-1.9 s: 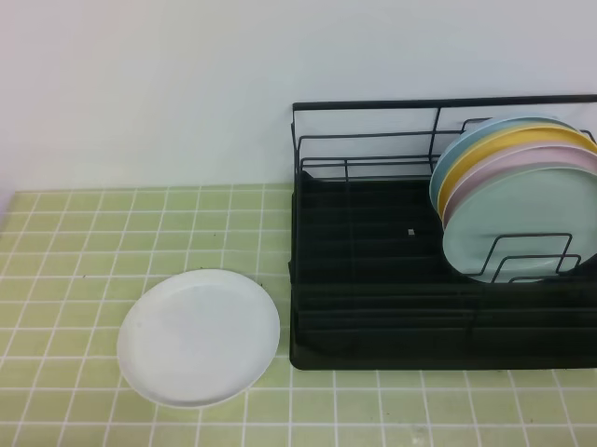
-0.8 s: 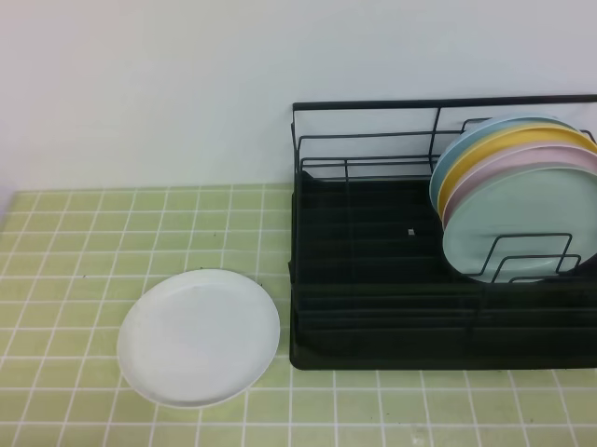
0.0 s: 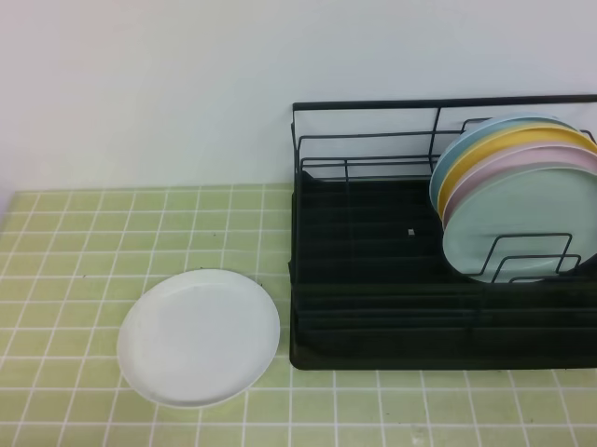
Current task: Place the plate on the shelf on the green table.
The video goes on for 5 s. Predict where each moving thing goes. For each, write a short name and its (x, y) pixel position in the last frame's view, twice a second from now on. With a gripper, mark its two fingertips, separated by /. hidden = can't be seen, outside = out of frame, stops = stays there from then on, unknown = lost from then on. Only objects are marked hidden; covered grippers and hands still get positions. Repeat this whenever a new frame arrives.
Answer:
left gripper: outside outside outside outside outside outside outside outside outside (78, 258)/(27, 275) (124, 298)/(81, 311)

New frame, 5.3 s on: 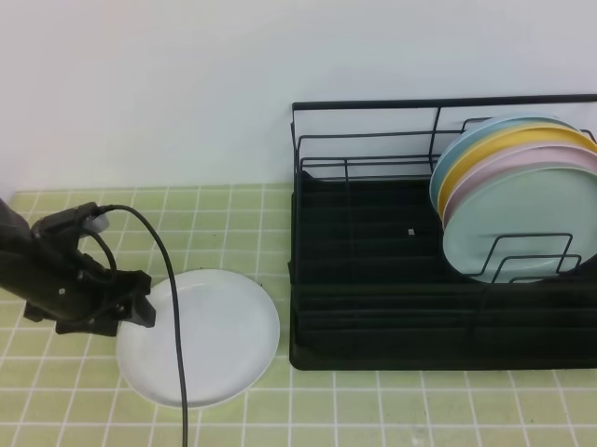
white plate: (199, 338) (199, 338) (204, 338) (207, 332) (178, 275) (319, 217) (475, 179) (552, 196) (569, 171) (579, 150) (589, 129)
left gripper: (151, 322)/(113, 332) (152, 332)/(114, 341) (137, 337)/(123, 340) (139, 319)/(127, 322) (108, 254)/(97, 257) (226, 179)/(218, 189) (360, 122)/(354, 139) (435, 125)/(427, 145) (444, 102)/(437, 126) (461, 75)/(425, 107) (477, 48)/(413, 88)

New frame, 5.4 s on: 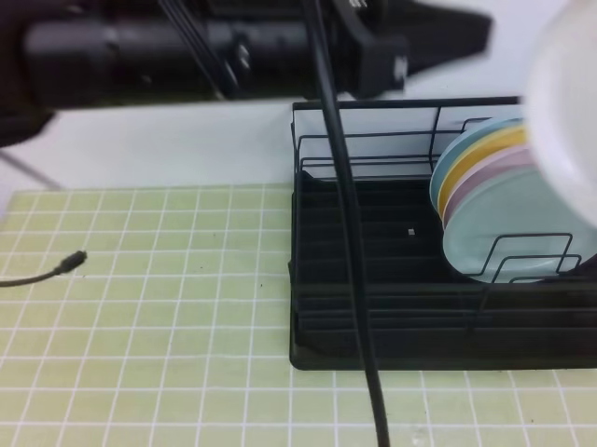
white plate: (595, 112) (595, 169) (577, 179) (558, 189) (547, 205) (537, 222) (526, 238) (525, 242) stops
left gripper: (491, 26)/(403, 73) (167, 29)/(78, 29) (84, 115)/(58, 194) (2, 200)/(37, 358) (1, 197)/(35, 354) (1, 194)/(32, 350) (0, 191)/(29, 346) (3, 203)/(37, 355) (4, 205)/(39, 357) (8, 205)/(42, 361) (17, 214)/(47, 372)
right gripper: outside outside outside (591, 156)/(595, 166) (576, 171)/(585, 179) (561, 186)/(573, 193) (546, 200)/(562, 207) (542, 206)/(588, 230) (540, 207)/(589, 232) (556, 184)/(595, 210) outside

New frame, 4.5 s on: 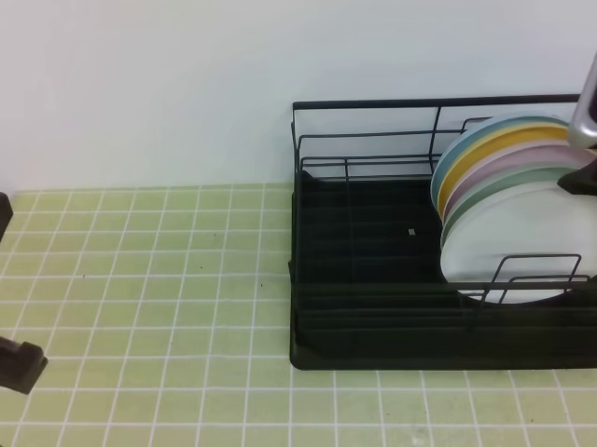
left gripper: (8, 205)/(42, 361) (18, 215)/(48, 373) (31, 228)/(56, 388) (28, 246)/(51, 409) (33, 273)/(53, 433) (37, 283)/(51, 426) (38, 289)/(44, 412) (38, 291)/(43, 411) (38, 291)/(43, 411) (37, 291)/(42, 414) (35, 292)/(41, 418)

